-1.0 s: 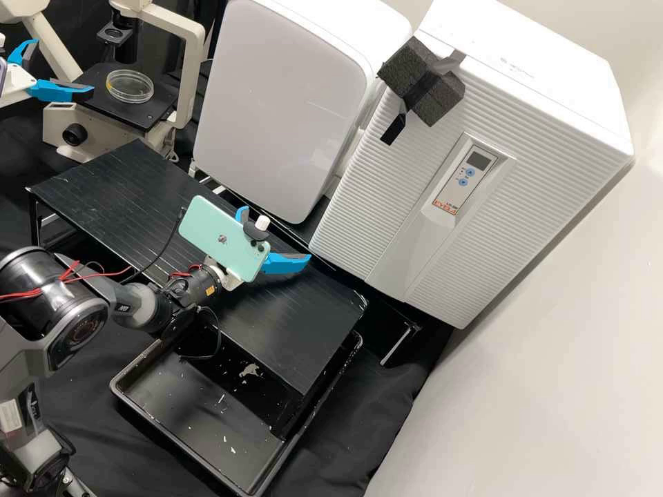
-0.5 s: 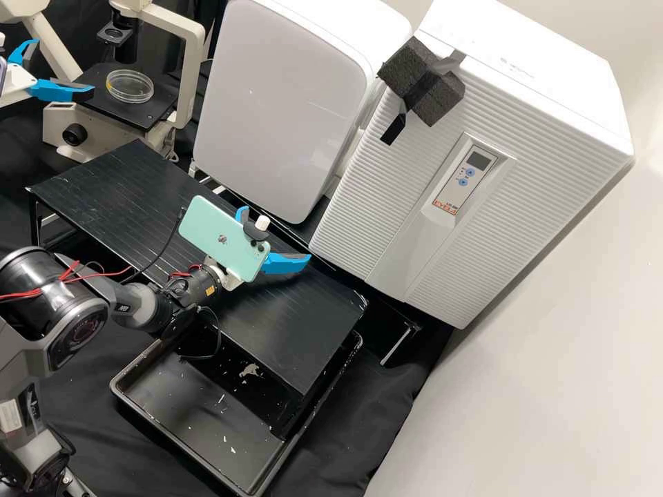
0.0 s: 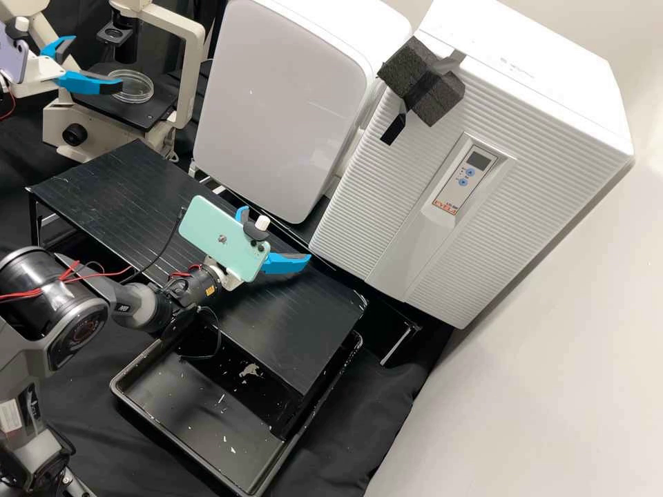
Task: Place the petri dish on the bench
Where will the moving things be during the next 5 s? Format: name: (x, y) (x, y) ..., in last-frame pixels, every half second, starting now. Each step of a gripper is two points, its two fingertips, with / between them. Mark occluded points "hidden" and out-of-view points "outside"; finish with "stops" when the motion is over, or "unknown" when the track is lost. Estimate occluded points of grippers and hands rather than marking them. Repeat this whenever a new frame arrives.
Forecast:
left gripper: (76, 37)/(123, 82) (87, 58)/(132, 100) (89, 57)/(137, 98) (91, 56)/(142, 96) (93, 55)/(146, 95) (96, 56)/(148, 97) (99, 56)/(149, 99) (103, 57)/(150, 100) (109, 60)/(150, 100) (118, 64)/(150, 98) (120, 65)/(152, 97)

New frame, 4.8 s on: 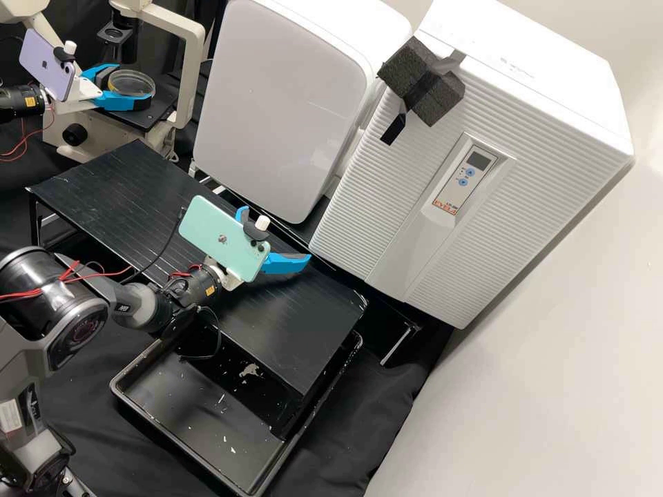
clear petri dish: (132, 86) (133, 86) (127, 96) (132, 118) (144, 148) (161, 182) (177, 209) (186, 227) (192, 227) stops
left gripper: (120, 65)/(151, 97) (120, 65)/(152, 97) (118, 75)/(146, 108) (129, 95)/(145, 133) (148, 122)/(149, 167) (173, 155)/(161, 201) (194, 186)/(175, 229) (203, 205)/(185, 245) (209, 205)/(192, 245) (209, 202)/(193, 246) (202, 199)/(178, 251)

